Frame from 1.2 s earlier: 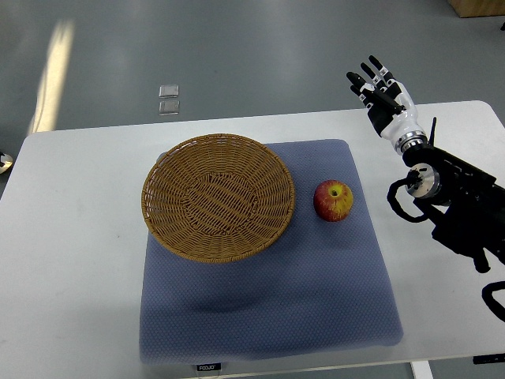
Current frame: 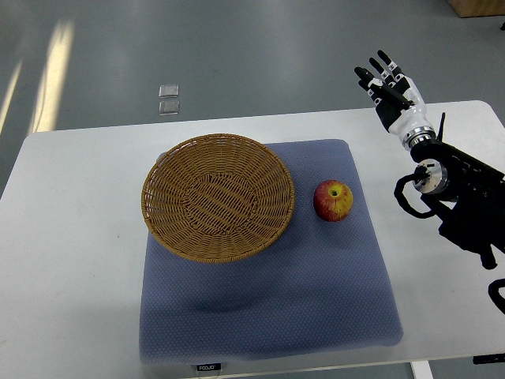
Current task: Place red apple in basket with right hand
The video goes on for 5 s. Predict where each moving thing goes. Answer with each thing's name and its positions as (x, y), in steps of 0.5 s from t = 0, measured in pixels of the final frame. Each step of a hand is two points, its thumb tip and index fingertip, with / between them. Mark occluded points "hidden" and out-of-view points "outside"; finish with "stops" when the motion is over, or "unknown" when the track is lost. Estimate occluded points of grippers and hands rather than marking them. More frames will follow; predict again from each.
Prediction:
red apple: (333, 201) (333, 201) (333, 201) (333, 201) (333, 201) (333, 201) (333, 201) (333, 201) (333, 193) (331, 180) (307, 150)
white and black robot hand: (357, 70)/(380, 52) (371, 61)/(395, 42) (380, 51)/(406, 29) (362, 100)/(358, 55) (361, 154)/(329, 105) (365, 204)/(318, 168) (349, 219)/(301, 187) (351, 219)/(303, 188) (345, 210)/(307, 185) (339, 196)/(307, 175) (315, 168)/(282, 147)

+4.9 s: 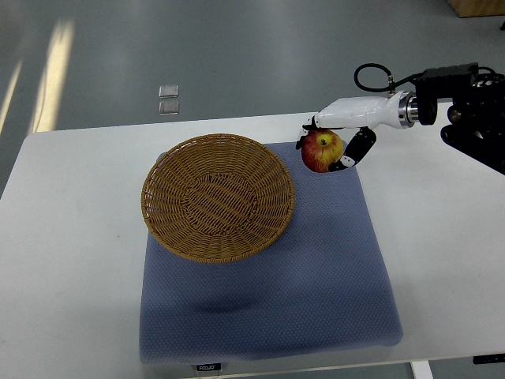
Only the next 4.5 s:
red apple: (323, 151) (246, 148) (228, 189) (230, 192) (223, 199) stops
white and black robot hand: (330, 168)/(297, 147) (256, 167)/(220, 145) (237, 207)/(204, 185) (238, 210)/(204, 186) (246, 202)/(200, 169) (272, 119)/(247, 59) (310, 86)/(311, 33) (343, 71)/(367, 33) (347, 80)/(371, 56) (341, 89)/(364, 67)

